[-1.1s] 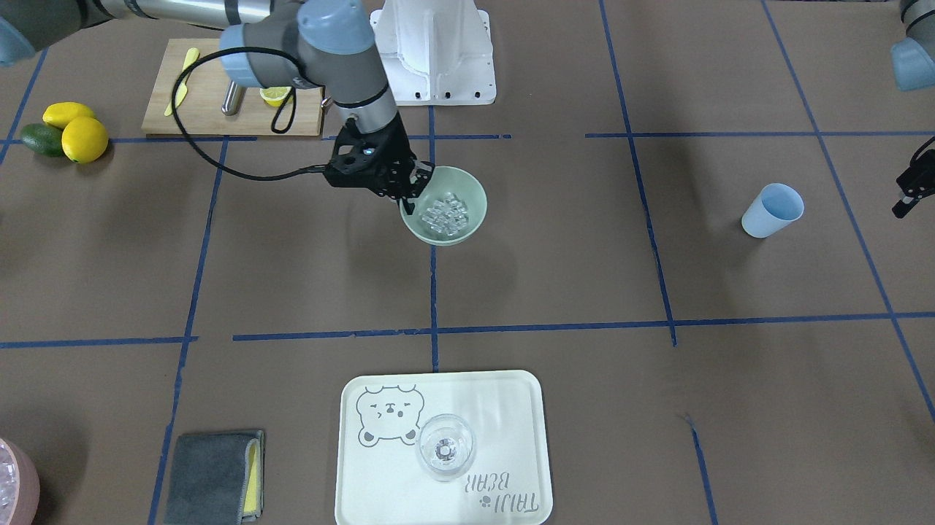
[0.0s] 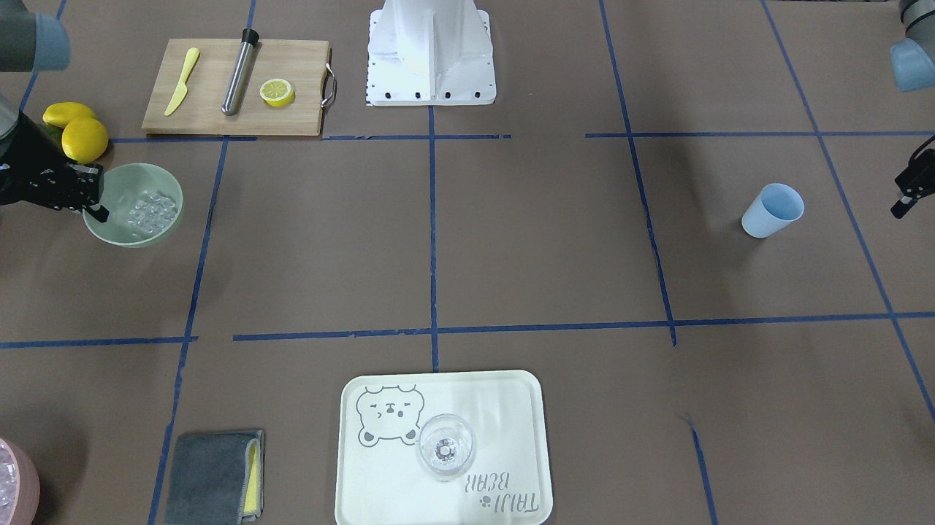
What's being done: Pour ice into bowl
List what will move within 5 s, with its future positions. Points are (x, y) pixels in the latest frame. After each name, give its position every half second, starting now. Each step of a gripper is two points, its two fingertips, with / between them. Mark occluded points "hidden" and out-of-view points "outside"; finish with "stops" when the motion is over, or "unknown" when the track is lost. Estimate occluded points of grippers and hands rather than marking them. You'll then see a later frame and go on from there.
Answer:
green bowl of ice: (133, 206) (112, 215) (117, 217) (125, 218) stops
robot's left gripper: outside/(897, 216) outside/(897, 216) outside/(897, 216) outside/(898, 216) outside/(900, 217) outside/(900, 218) outside/(895, 207) outside/(894, 192) outside/(925, 180) outside outside
robot's right gripper: (109, 219)/(106, 219) (84, 228)/(81, 229) (87, 233)/(85, 234) (98, 234)/(96, 234) (109, 232)/(97, 235) (81, 215)/(37, 228) outside outside outside outside outside

